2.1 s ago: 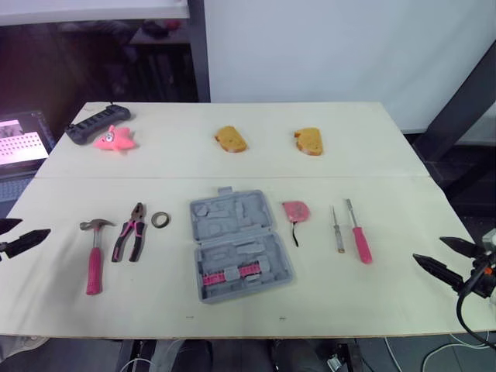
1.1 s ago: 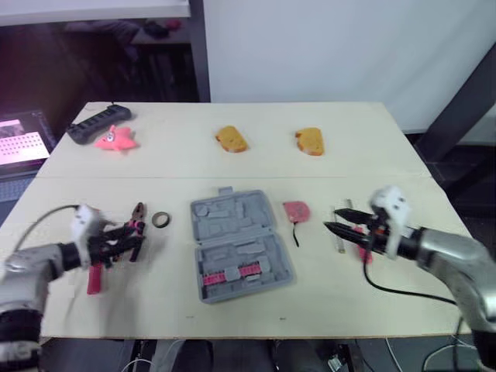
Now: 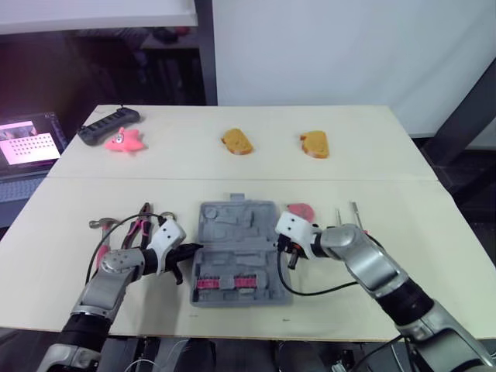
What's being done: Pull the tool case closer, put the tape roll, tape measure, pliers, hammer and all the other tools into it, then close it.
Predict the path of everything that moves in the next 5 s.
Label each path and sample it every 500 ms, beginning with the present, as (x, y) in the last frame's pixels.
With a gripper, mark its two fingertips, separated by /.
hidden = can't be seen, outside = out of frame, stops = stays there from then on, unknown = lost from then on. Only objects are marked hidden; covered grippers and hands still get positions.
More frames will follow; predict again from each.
grey tool case: (240, 253) (230, 280) (229, 294) stops
left gripper: (201, 245)/(203, 247) (192, 267)/(194, 269) (188, 281)/(190, 284) (187, 286)/(188, 288) (187, 286)/(188, 288) (127, 275)/(129, 278) (23, 273)/(51, 281) (13, 261)/(46, 269) (89, 223)/(110, 241) (144, 208)/(154, 232) (161, 214)/(164, 241)
right gripper: (279, 243)/(277, 247) (273, 268)/(271, 272) (270, 281)/(269, 285) (270, 284)/(269, 288) (272, 284)/(270, 288) (326, 260)/(324, 264) (425, 254)/(404, 270) (427, 239)/(402, 261) (330, 217)/(314, 248) (270, 208)/(259, 244) (264, 208)/(251, 242)

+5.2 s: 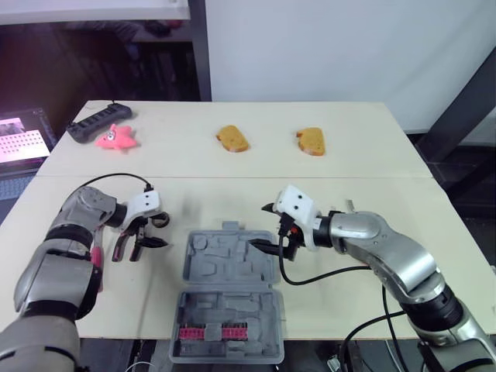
black tape roll: (160, 220) (164, 222) (177, 227) (192, 236) (196, 241) stops
left gripper: (167, 217)/(168, 244) (168, 220)/(169, 232) (179, 227)/(180, 234) (191, 237)/(193, 244) (195, 241)/(197, 248) (199, 239)/(196, 250) (203, 233)/(194, 252) (201, 229)/(198, 244) (202, 232)/(201, 244) (203, 233)/(203, 245) (133, 227)/(140, 239)
right gripper: (261, 208)/(248, 241) (260, 209)/(247, 242) (258, 209)/(245, 241) (258, 210)/(244, 242) (260, 212)/(246, 243) (260, 212)/(246, 243) (261, 212)/(246, 243) (262, 213)/(246, 244) (262, 213)/(246, 244) (262, 213)/(247, 244) (324, 222)/(306, 249)

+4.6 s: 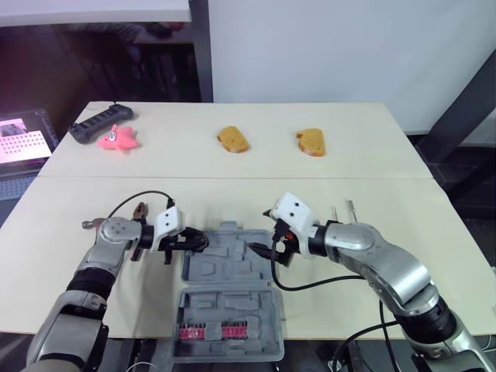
pink tape measure: hidden hidden (296, 212) (296, 212) (296, 212) (296, 212) (296, 212) (296, 211) (295, 210) (294, 209) (293, 226)
left gripper: (204, 233)/(203, 245) (115, 225)/(125, 238) (37, 240)/(59, 251) (30, 264)/(57, 277) (106, 253)/(123, 277) (158, 248)/(168, 280) (164, 251)/(172, 285) (167, 253)/(175, 288) stops
right gripper: (262, 213)/(247, 244) (340, 225)/(320, 250) (402, 239)/(378, 259) (404, 248)/(377, 263) (352, 241)/(323, 251) (318, 230)/(291, 237) (312, 227)/(291, 231) (307, 225)/(292, 227) (303, 223)/(293, 225) (298, 222)/(294, 223) (300, 238)/(296, 240)

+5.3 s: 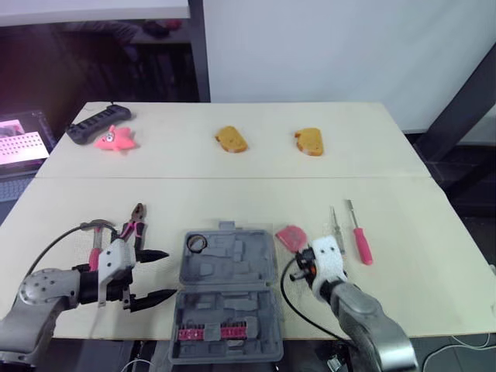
pink tape measure: (292, 238) (301, 277) (308, 309) (310, 310) (311, 310) (310, 309) (299, 296) (260, 243) (257, 244) stops
left gripper: (170, 255)/(177, 291) (175, 255)/(181, 291) (179, 257)/(184, 293) (179, 264)/(180, 305) (182, 262)/(185, 307) (180, 261)/(185, 305) (176, 253)/(182, 295) (172, 244)/(181, 280) (175, 246)/(184, 282) (177, 247)/(186, 285) (178, 248)/(187, 286)
right gripper: (302, 250)/(298, 253) (307, 292)/(301, 297) (312, 319)/(304, 331) (312, 284)/(315, 325) (302, 288)/(316, 331) (300, 289)/(312, 328) (293, 280)/(300, 312) (258, 232)/(263, 257) (255, 233)/(260, 258) (252, 235)/(257, 259) (253, 234)/(255, 254)

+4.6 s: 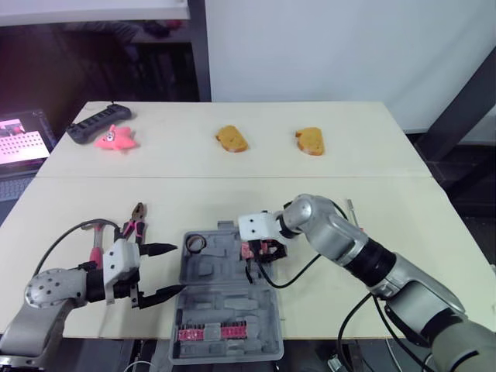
left gripper: (177, 247)/(187, 285) (178, 248)/(187, 286) (179, 249)/(188, 287) (180, 249)/(188, 288) (180, 249)/(188, 288) (139, 253)/(152, 287) (71, 261)/(92, 286) (7, 266)/(37, 284) (22, 258)/(51, 275) (49, 247)/(79, 261) (94, 226)/(126, 229)
right gripper: (252, 235)/(257, 259) (253, 233)/(255, 253) (255, 232)/(254, 247) (257, 233)/(254, 246) (259, 235)/(255, 248) (299, 242)/(290, 256) (363, 253)/(348, 269) (423, 263)/(403, 283) (414, 261)/(393, 280) (371, 236)/(352, 259) (294, 205)/(283, 239)

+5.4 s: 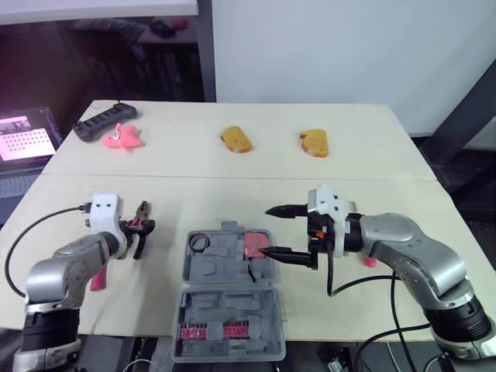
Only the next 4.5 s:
pink and black pliers: (132, 233) (132, 233) (138, 231) (137, 235) (157, 235) (178, 234) (188, 234) (191, 234) stops
left gripper: (124, 224)/(151, 226) (126, 226)/(153, 229) (133, 226)/(150, 228) (134, 229)/(147, 232) (159, 227)/(165, 239) (185, 223)/(184, 244) (197, 221)/(195, 245) (199, 222)/(197, 246) stops
right gripper: (265, 212)/(259, 250) (262, 213)/(253, 250) (262, 212)/(253, 247) (260, 211)/(251, 247) (243, 209)/(240, 249) (222, 211)/(224, 251) (208, 221)/(210, 250) (207, 227)/(208, 246) stops

